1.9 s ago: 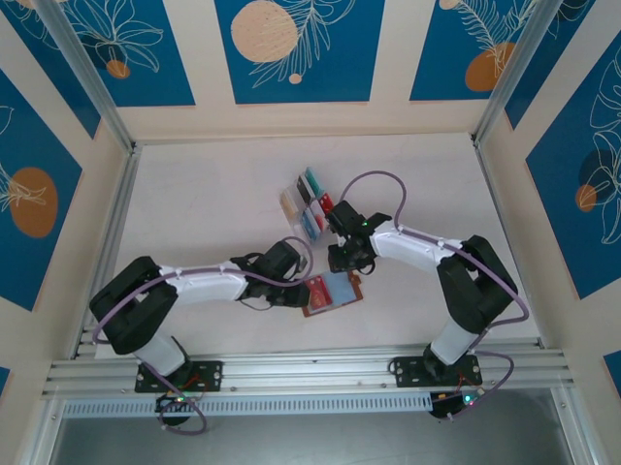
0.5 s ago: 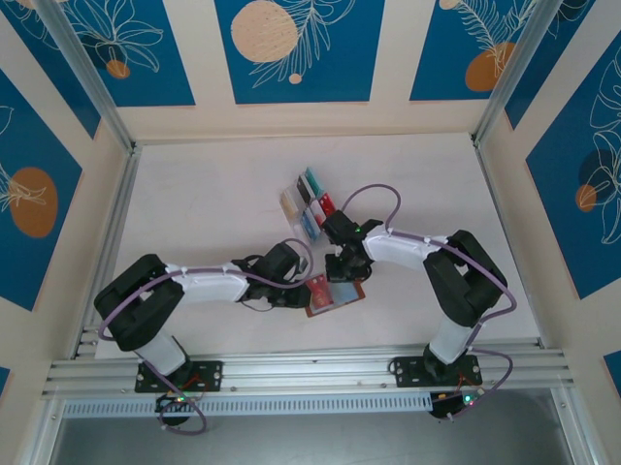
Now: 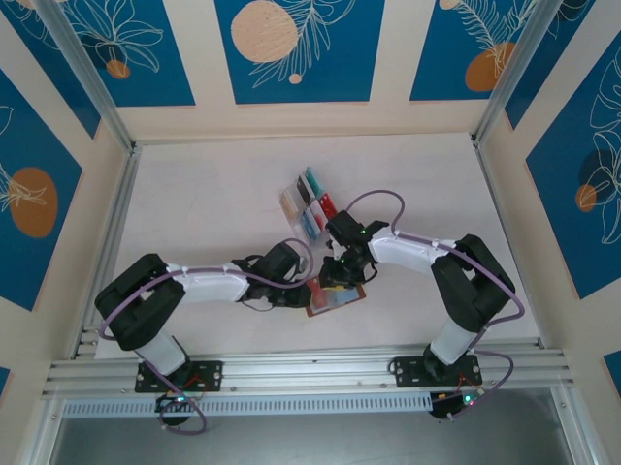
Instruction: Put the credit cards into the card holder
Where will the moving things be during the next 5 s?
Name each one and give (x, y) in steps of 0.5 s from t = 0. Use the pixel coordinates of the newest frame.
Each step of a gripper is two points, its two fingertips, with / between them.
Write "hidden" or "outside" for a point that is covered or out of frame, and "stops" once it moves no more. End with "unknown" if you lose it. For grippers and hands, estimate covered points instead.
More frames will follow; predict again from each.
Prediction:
robot's left gripper: (304, 301)/(308, 301) (307, 300)/(311, 300) (307, 300)/(312, 300) (307, 300)/(311, 300) (307, 300)/(311, 300) (305, 300)/(309, 300) (292, 302)/(297, 302) (278, 290)/(284, 289) (266, 284)/(273, 282) (273, 270)/(279, 268) (299, 234)/(302, 233)
robot's right gripper: (324, 287)/(333, 288) (328, 299)/(344, 302) (329, 295)/(344, 298) (335, 285)/(340, 286) (334, 285)/(335, 285) (315, 291)/(324, 292) (302, 288)/(317, 292) (301, 284)/(318, 287) (300, 274)/(317, 275) (319, 236)/(330, 237) (329, 199)/(339, 201)

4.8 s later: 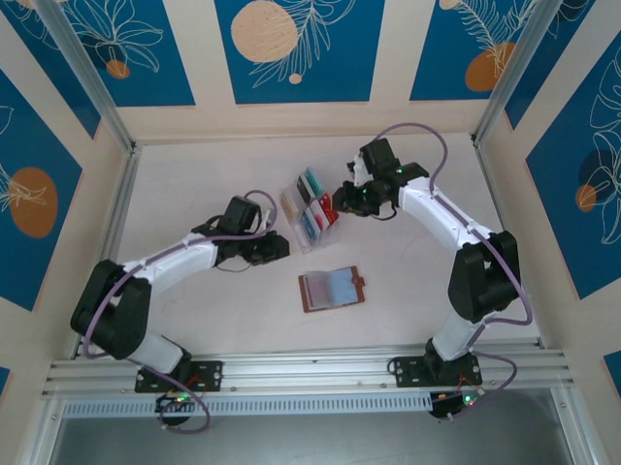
robot's left gripper: (285, 254)/(289, 252) (303, 232)/(306, 231) (303, 228)/(306, 226) (304, 229)/(307, 227) (304, 226)/(308, 225) (305, 227)/(308, 225) (305, 227)/(308, 225) (305, 219)/(308, 217) (313, 201)/(316, 200) (326, 202)/(329, 201) (329, 203)/(332, 202)
robot's right gripper: (333, 209)/(341, 210) (327, 205)/(337, 207) (321, 208)/(329, 210) (315, 205)/(325, 207) (314, 208)/(325, 210) (314, 208)/(322, 209) (317, 207)/(321, 208) (323, 205)/(325, 205) (331, 203)/(332, 203) (335, 203)/(335, 204) (337, 203)/(338, 203)

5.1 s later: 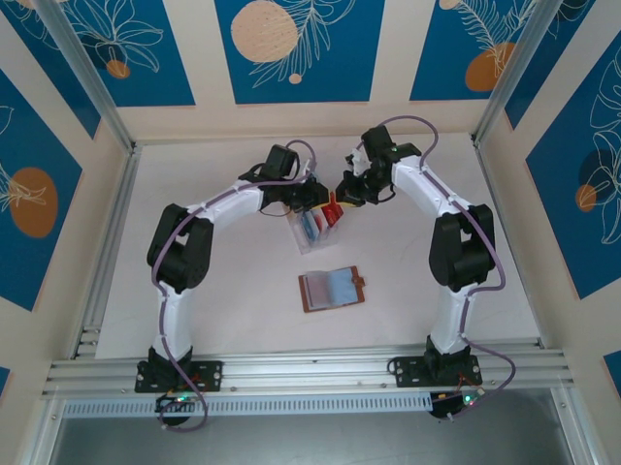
red credit card: (333, 210) (334, 209) (334, 208) (333, 207) (333, 206) (340, 199) (342, 239) (342, 282) (337, 281) stops
robot's left gripper: (329, 204)/(332, 202) (329, 205)/(332, 204) (330, 205)/(332, 204) (325, 205)/(328, 204) (315, 199)/(318, 197) (301, 219)/(304, 217) (298, 259)/(302, 258) (320, 287)/(323, 287) (312, 292)/(316, 292) stops
robot's right gripper: (337, 202)/(339, 203) (337, 201)/(340, 202) (339, 200)/(339, 200) (337, 200)/(337, 200) (336, 200)/(337, 200) (344, 190)/(345, 190) (347, 234)/(347, 234) (346, 273)/(346, 273) (340, 273)/(341, 273) (336, 274)/(337, 274) (333, 279)/(336, 278)

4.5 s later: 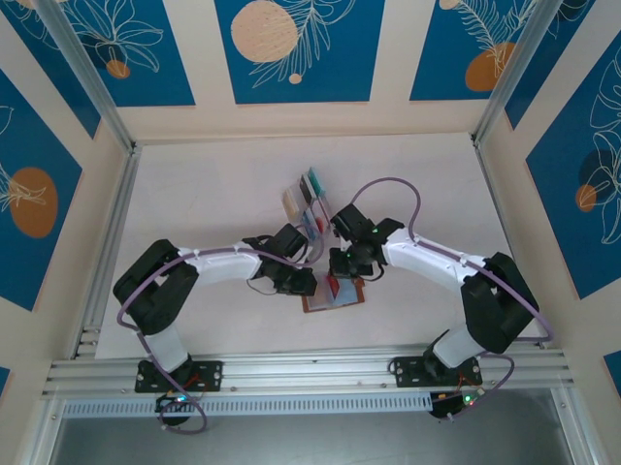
robot's left gripper: (310, 293)/(313, 294) (309, 294)/(313, 294) (308, 293)/(312, 293) (311, 277)/(315, 277) (322, 288)/(326, 288) (313, 294)/(317, 294) (312, 293)/(316, 294) (309, 292)/(313, 293) stops
robot's right gripper: (336, 274)/(337, 274) (333, 278)/(335, 278) (335, 282)/(335, 282) (337, 282)/(337, 282) (337, 282)/(338, 282) (345, 278)/(345, 279) (340, 287)/(341, 288) (335, 289)/(336, 289) (333, 286)/(333, 287) (329, 286)/(329, 286) (328, 284)/(328, 285)

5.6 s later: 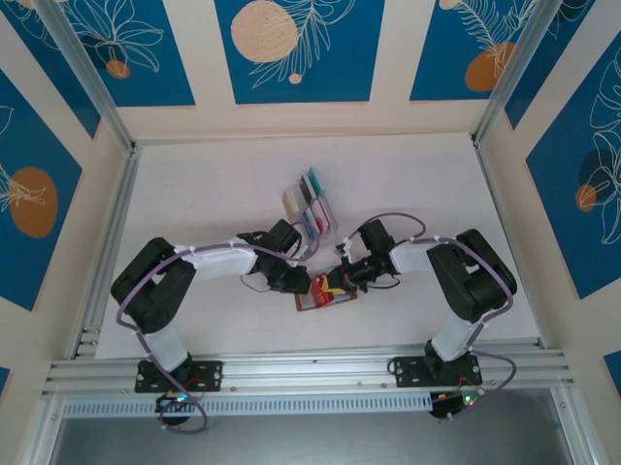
red credit card: (322, 291) (319, 286) (315, 286) (314, 287) (311, 288) (307, 291) stops
robot's left gripper: (303, 291)/(307, 292) (302, 291)/(306, 292) (302, 289)/(306, 290) (285, 284)/(289, 284) (286, 296)/(290, 295) stops
robot's right gripper: (324, 289)/(324, 289) (320, 285)/(320, 285) (315, 286)/(316, 286) (317, 286)/(317, 286) (314, 288)/(315, 288) (306, 290)/(309, 291) (309, 291)/(318, 294) (316, 289)/(322, 290) (310, 292)/(314, 293) (308, 293)/(313, 294) (332, 281)/(353, 279)

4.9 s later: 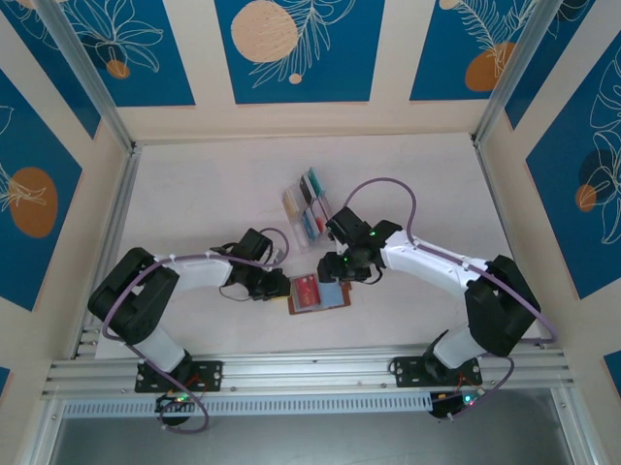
robot's left gripper: (288, 296)/(291, 296) (288, 296)/(291, 296) (289, 297)/(292, 296) (289, 296)/(293, 294) (258, 291)/(263, 289) (251, 282)/(257, 280) (274, 270)/(280, 269) (298, 280)/(304, 279) (301, 286)/(305, 285) stops
robot's right gripper: (325, 278)/(343, 276) (350, 283)/(355, 282) (323, 271)/(323, 271) (289, 282)/(290, 283) (283, 294)/(286, 295) (281, 274)/(298, 274) (320, 287)/(322, 287) (307, 302)/(317, 302) (312, 301)/(314, 301) (318, 290)/(332, 292) (314, 295)/(320, 296)

